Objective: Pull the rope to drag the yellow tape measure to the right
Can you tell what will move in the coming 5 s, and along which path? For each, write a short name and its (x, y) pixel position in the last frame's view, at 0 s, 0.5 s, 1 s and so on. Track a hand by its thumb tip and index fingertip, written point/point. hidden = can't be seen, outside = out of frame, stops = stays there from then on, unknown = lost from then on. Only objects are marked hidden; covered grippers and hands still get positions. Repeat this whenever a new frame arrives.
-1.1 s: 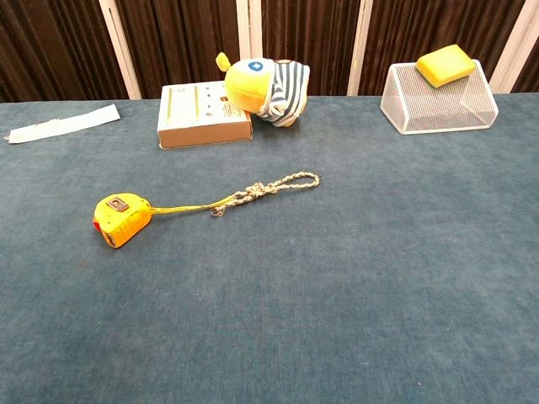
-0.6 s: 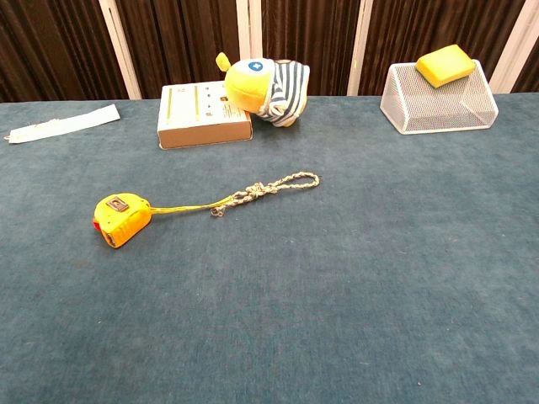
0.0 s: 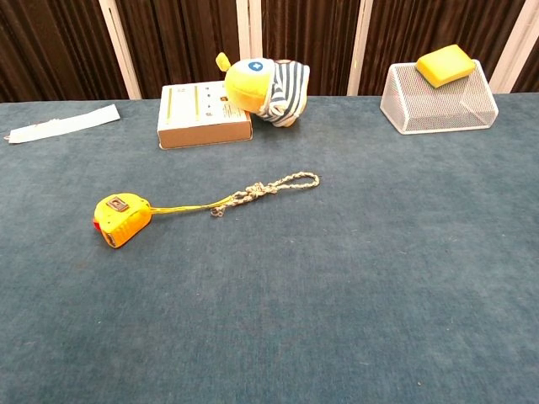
yellow tape measure: (122, 219) (122, 219) (122, 219) (122, 219) (122, 219) (122, 219) (122, 219) (122, 219) (122, 219) (158, 215) (219, 208)
knotted beige rope: (264, 189) (264, 189) (264, 189) (264, 189) (264, 189) (264, 189) (265, 190) (264, 190) (262, 183) (297, 169) (357, 155)
five-fingered robot hand: outside (529, 140)/(513, 103) (392, 155)/(373, 124) (335, 177)/(326, 158) (319, 186)/(313, 171) (313, 196)/(309, 181) (306, 195)/(304, 185) (302, 193)/(302, 186) (305, 179)/(305, 174) (344, 158)/(345, 152) (407, 136)/(409, 130)

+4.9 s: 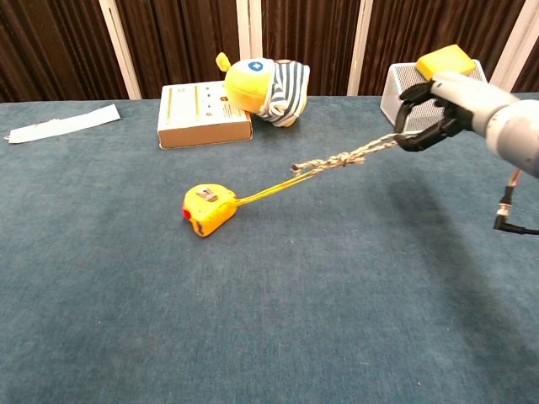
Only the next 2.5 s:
yellow tape measure: (210, 209) (279, 204) (367, 200) (446, 196) (487, 193) (493, 193)
knotted beige rope: (347, 157) (421, 144) (497, 137) (528, 140) hidden hidden
five-fingered robot hand: (397, 139)/(398, 132) (472, 120)/(474, 114) outside outside outside outside

